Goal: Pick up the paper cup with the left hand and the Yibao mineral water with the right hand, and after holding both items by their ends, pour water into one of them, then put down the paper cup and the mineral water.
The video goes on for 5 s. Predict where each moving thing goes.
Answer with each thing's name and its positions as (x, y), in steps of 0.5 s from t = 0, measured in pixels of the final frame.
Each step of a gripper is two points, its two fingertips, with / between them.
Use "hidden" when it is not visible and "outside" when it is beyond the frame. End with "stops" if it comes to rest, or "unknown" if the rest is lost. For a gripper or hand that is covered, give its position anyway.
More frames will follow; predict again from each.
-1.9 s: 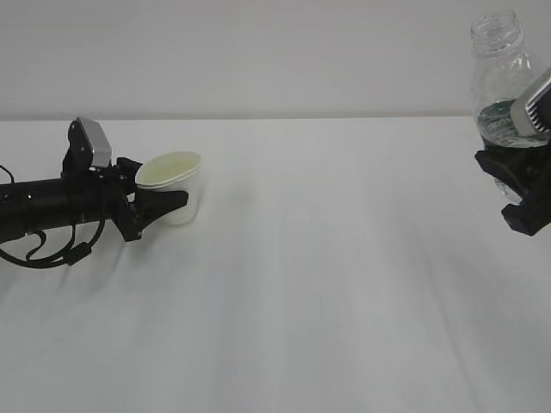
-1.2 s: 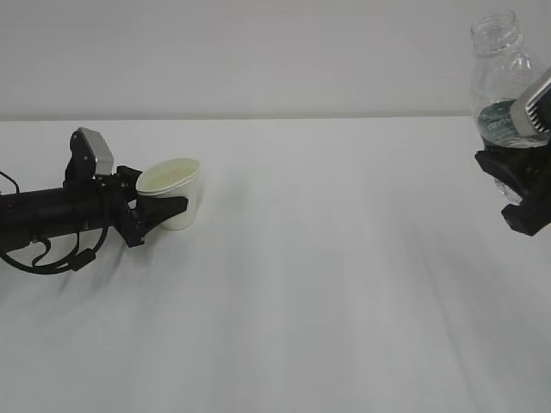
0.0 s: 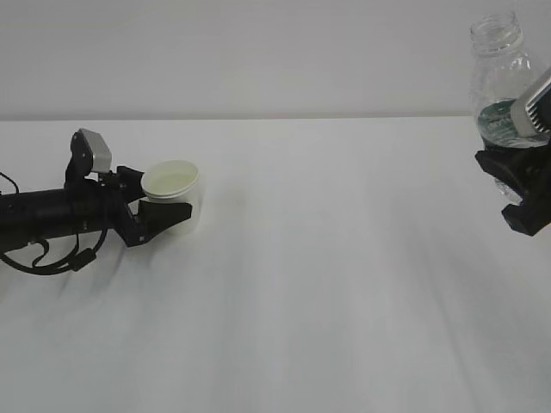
clear water bottle with green label: (511, 112) (511, 112) (511, 112) (511, 112) (511, 112) (506, 115) (504, 113) (503, 107) (502, 99) (500, 91) (495, 83)
robot's left gripper: (171, 186)/(186, 209) (156, 193)/(171, 213) (124, 196)/(139, 212) (106, 195)/(122, 206) (92, 201)/(108, 210) (80, 178)/(96, 185) (65, 175)/(82, 181) (43, 174)/(64, 177) (17, 177)/(39, 182) outside/(10, 197) outside
robot's right gripper: (487, 158)/(518, 127) (487, 158)/(518, 127) (487, 158)/(518, 127) (487, 158)/(518, 127) (487, 158)/(518, 127) (482, 162)/(513, 132) (480, 159)/(511, 129) (478, 155)/(509, 125) (473, 145)/(505, 116) (462, 133)/(496, 108) (457, 110)/(494, 94)

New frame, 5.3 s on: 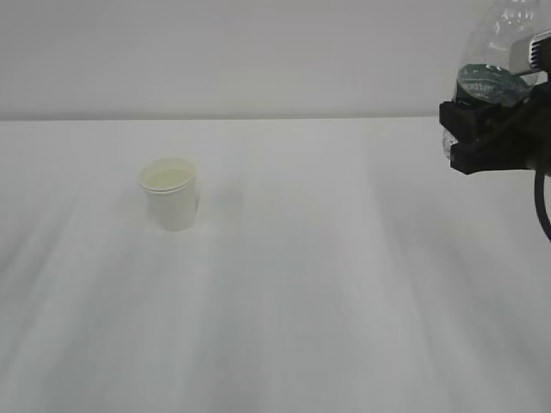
clear water bottle with green label: (492, 78) (483, 94) (478, 99) (475, 103) (466, 117) (453, 140) (444, 154) (433, 164) (424, 172) (422, 170) (419, 168)
robot's right gripper: (449, 113)/(484, 100) (435, 133)/(469, 124) (433, 128)/(467, 118) (429, 133)/(463, 122) (426, 141)/(459, 130) (412, 168)/(443, 159) (416, 173)/(446, 166) (400, 190)/(428, 184) (393, 196)/(420, 190) (395, 195)/(423, 189) (391, 189)/(418, 183)

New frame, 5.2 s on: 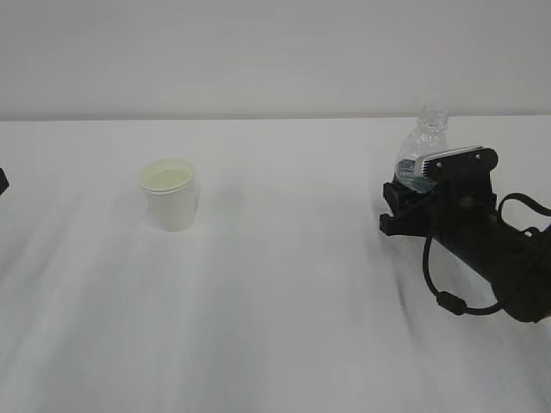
clear water bottle with green label: (418, 168) (417, 173) (415, 178) (415, 184) (419, 190) (423, 195) (426, 200) stops
robot's left gripper: outside outside outside outside/(4, 176) outside/(3, 176) outside/(2, 175) outside outside outside outside outside
robot's right gripper: (390, 194)/(416, 188) (390, 196)/(417, 190) (388, 202)/(414, 197) (383, 205)/(414, 198) (384, 215)/(420, 206) (396, 229)/(433, 220) (423, 226)/(464, 218) (438, 205)/(483, 196) (456, 213)/(504, 205) (484, 185)/(536, 179) (487, 172)/(540, 164)

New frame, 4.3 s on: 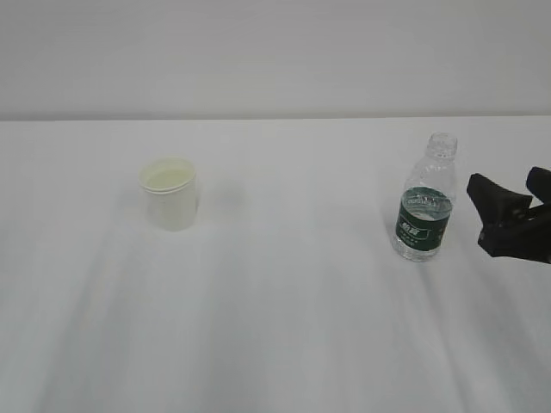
robot's right gripper: (478, 187)/(528, 180) (491, 184)/(543, 178) (483, 142)/(536, 133) (491, 86)/(546, 76) (531, 50)/outside outside outside outside outside stops

